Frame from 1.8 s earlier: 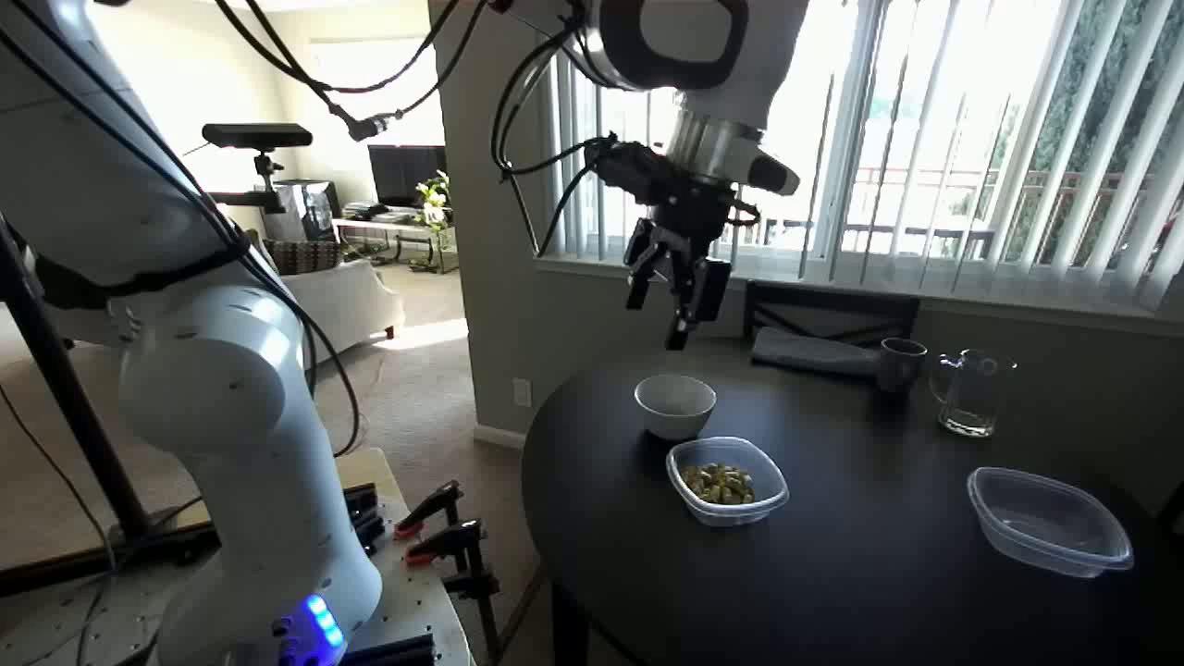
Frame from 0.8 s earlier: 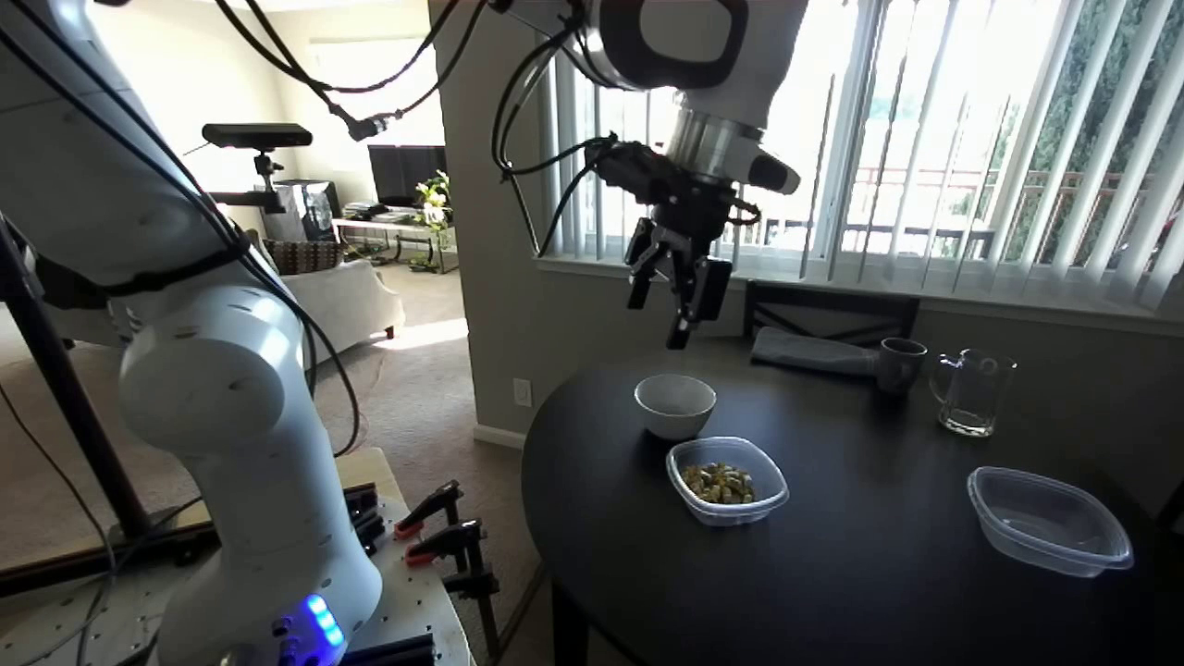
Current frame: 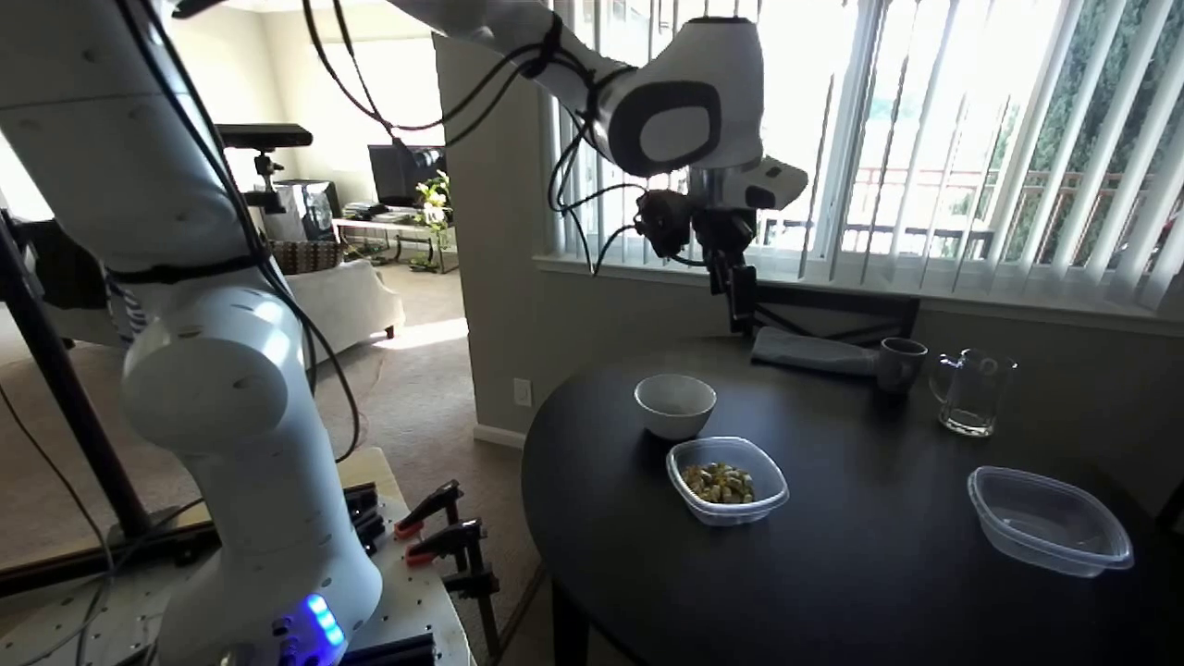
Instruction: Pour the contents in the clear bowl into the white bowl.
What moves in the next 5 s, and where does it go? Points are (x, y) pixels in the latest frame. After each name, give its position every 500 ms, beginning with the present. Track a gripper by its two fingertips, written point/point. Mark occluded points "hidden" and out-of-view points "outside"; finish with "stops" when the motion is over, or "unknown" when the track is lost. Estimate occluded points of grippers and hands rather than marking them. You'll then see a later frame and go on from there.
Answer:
gripper: (737, 330)/(719, 297) (759, 386)/(753, 348) (740, 382)/(736, 345) (742, 383)/(737, 347) (766, 429)/(757, 403) (753, 442)/(745, 425) (735, 447)/(723, 428) (712, 455)/(699, 431) (717, 463)/(699, 439) (711, 466)/(701, 452) (708, 460)/(707, 458)

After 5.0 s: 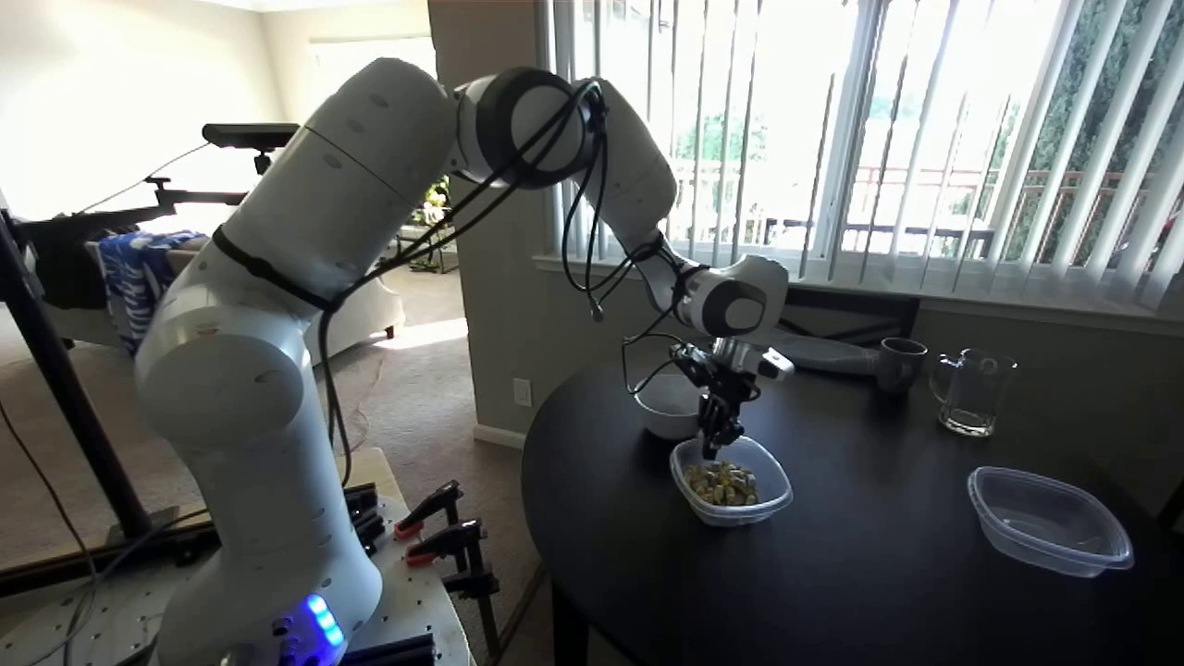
clear plastic bowl with food pieces: (731, 481) (731, 467) (728, 453) (706, 424) (679, 388) (669, 368) (666, 350) (678, 338) (687, 335) (694, 332) (699, 328)
gripper: (708, 460)/(707, 458) (728, 447)/(727, 446) (723, 430)/(723, 429) (708, 404)/(709, 402) (685, 356)/(686, 355) (671, 332)/(671, 330) (661, 316)/(661, 313) (676, 302)/(676, 299) (687, 301)/(687, 298) (691, 294)/(691, 291) (695, 288)/(695, 285)

